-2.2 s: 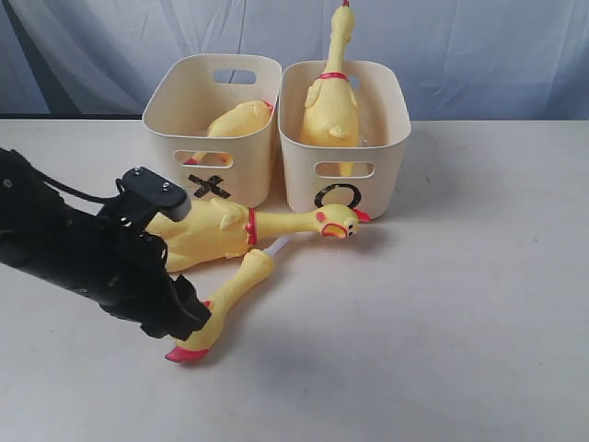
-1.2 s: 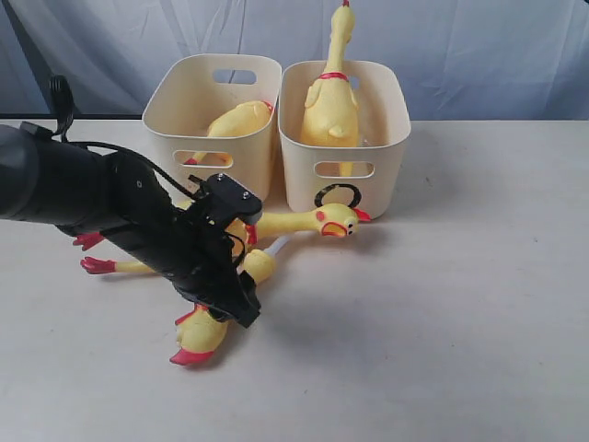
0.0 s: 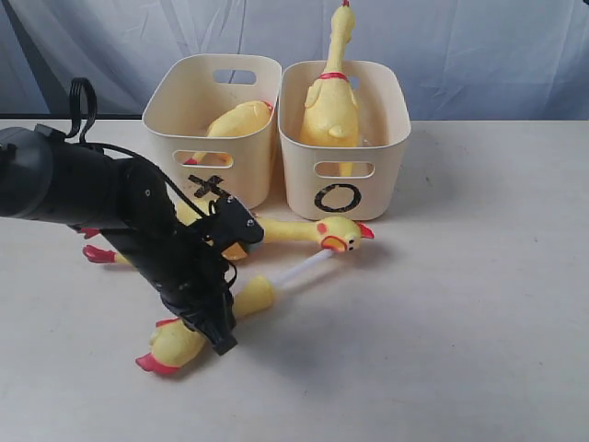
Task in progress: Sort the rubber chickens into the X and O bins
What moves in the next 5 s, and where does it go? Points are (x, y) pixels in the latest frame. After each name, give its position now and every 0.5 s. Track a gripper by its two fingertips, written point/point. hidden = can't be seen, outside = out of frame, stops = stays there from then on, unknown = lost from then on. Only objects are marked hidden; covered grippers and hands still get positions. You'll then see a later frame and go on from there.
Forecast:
rubber chicken head with white tube: (224, 314) (195, 342) (192, 288) (204, 182) (184, 103) (170, 43) (180, 67) (190, 90) (200, 114) (201, 119) (202, 119)
robot's left gripper: (221, 318)/(229, 333) (195, 346)/(198, 363) (185, 311)/(188, 330) (196, 191)/(203, 209) (193, 23)/(209, 38) outside/(201, 0) (207, 34)/(221, 41) (217, 80)/(229, 86) (183, 84)/(209, 93) (177, 62)/(210, 74) (189, 54)/(194, 56)
robot's right gripper: outside (566, 53)/(566, 53) (557, 96)/(557, 96) (563, 83)/(563, 83) (569, 60)/(569, 60) (569, 57)/(569, 57) (569, 57)/(569, 57) (569, 56)/(569, 56) (569, 56)/(569, 56) (569, 56)/(569, 56) (575, 33)/(575, 33)

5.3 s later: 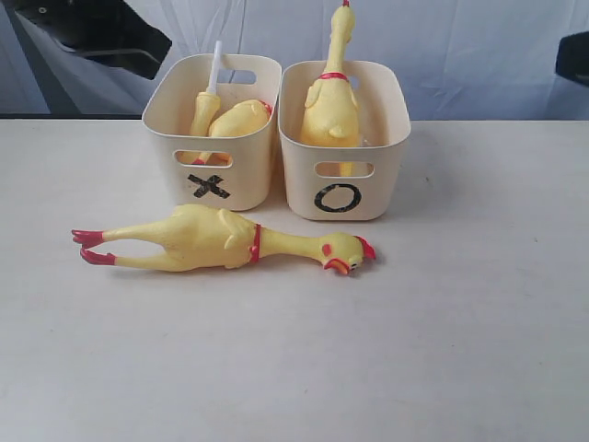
whole rubber chicken: (221, 241) (221, 241) (221, 241) (221, 241) (221, 241) (221, 241) (222, 239) (223, 238) (222, 240) (179, 199) (270, 76)
robot's left gripper: (155, 69)/(155, 69) (61, 101)/(61, 101) outside outside stops
robot's right gripper: (557, 56)/(557, 56) (409, 165)/(409, 165) (326, 225)/(326, 225) (322, 254)/(330, 233) (292, 268)/(305, 225) (278, 256)/(291, 217) (281, 259)/(292, 223) (284, 258)/(293, 229) (285, 256)/(290, 239) (255, 253)/(258, 234) (285, 69)/(297, 48)

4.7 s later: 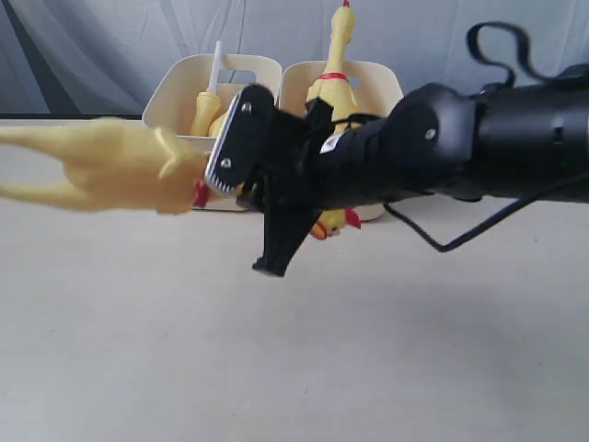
whole rubber chicken: (158, 177) (345, 9) (372, 23) (398, 37) (425, 51) (426, 50) (403, 73) (383, 94) (376, 99) (369, 103) (365, 103)
cream bin marked O: (342, 146) (342, 146) (342, 146) (342, 146) (342, 146) (342, 146) (342, 146) (340, 147) (335, 149) (331, 151) (330, 151)
robot's right gripper: (242, 200)/(249, 180) (380, 19)/outside outside outside (508, 4)/outside outside (467, 26)/(458, 11) (433, 41)/(423, 27) (404, 57)/(394, 44) (402, 70)/(393, 57) (401, 85)/(379, 44)

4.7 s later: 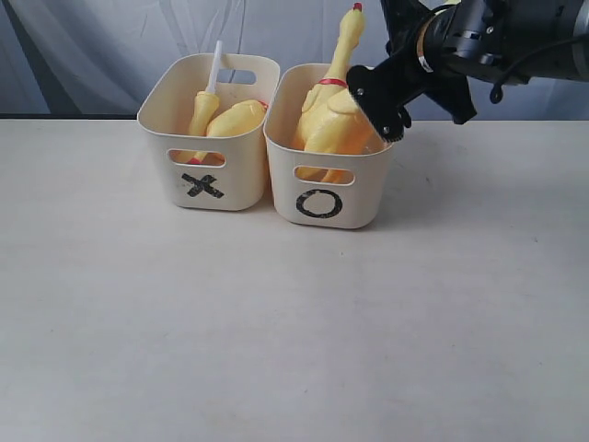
whole rubber chicken: (368, 103) (362, 102) (358, 87) (353, 100) (353, 101) (355, 103) (370, 106) (380, 110) (388, 109) stops
robot's right gripper: (402, 70)/(394, 56) (402, 76)/(381, 28) (418, 35)/outside (407, 48)/outside (405, 47)/outside (413, 52)/outside (444, 44)/outside (462, 67)/outside (507, 70)/outside (550, 53)/outside (582, 35)/outside

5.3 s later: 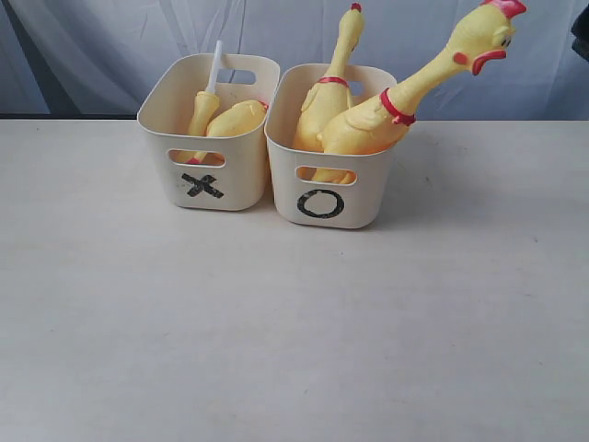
robot's right gripper: (587, 49)/outside outside (571, 266)/outside (558, 261)/outside outside outside outside outside outside outside outside

